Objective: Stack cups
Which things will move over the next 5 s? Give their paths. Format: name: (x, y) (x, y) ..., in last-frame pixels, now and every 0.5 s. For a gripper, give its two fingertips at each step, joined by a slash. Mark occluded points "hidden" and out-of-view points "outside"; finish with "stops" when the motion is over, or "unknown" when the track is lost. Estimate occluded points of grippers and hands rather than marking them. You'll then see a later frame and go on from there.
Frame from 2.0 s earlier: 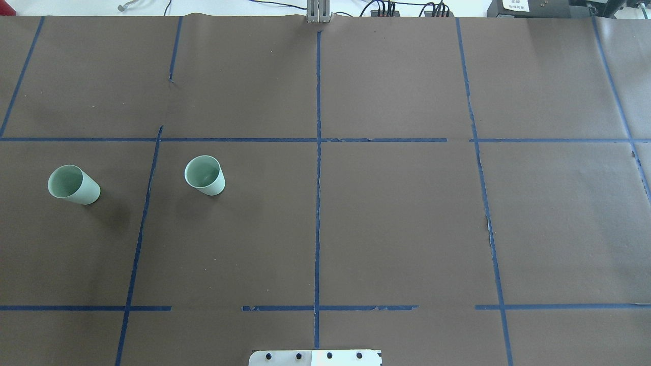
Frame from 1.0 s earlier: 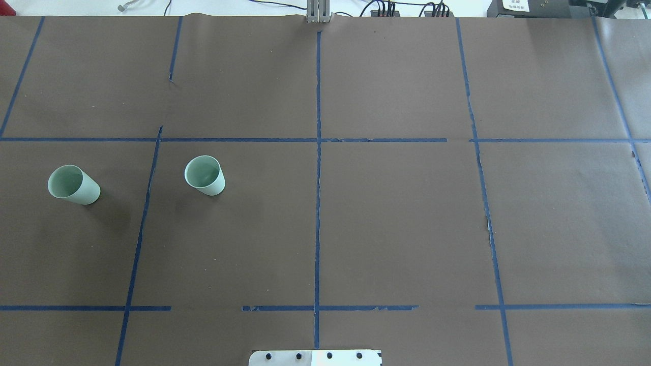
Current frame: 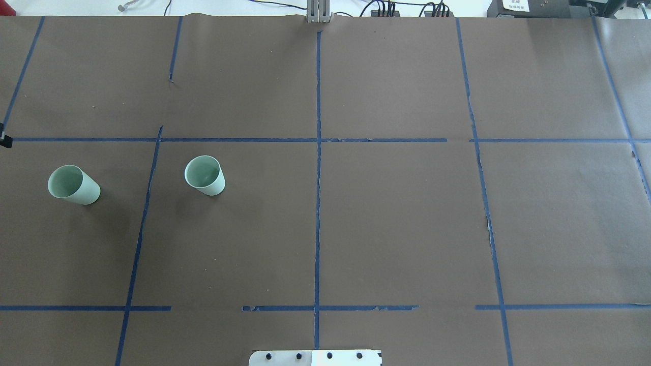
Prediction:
pale green cup: (74, 185) (74, 185) (74, 185) (74, 185) (73, 184) (58, 169) (79, 142) (134, 134) (178, 149) (194, 158) (194, 160)
black robot gripper: (11, 145)/(0, 151) (49, 165)/(16, 171) (68, 180)/(31, 184) (67, 185)/(40, 188) (61, 186)/(50, 188) (41, 172)/(37, 174) (61, 145)/(57, 147) (118, 137)/(114, 140) (163, 154)/(159, 157) (179, 163)/(175, 166) (180, 163)/(174, 166)

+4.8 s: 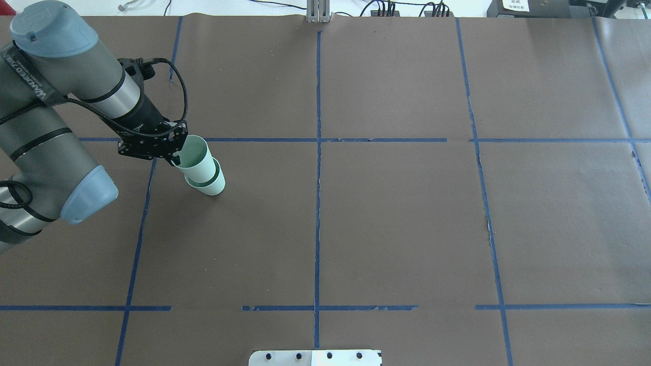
pale green cup: (193, 159) (195, 161) (198, 165) (200, 169) stops

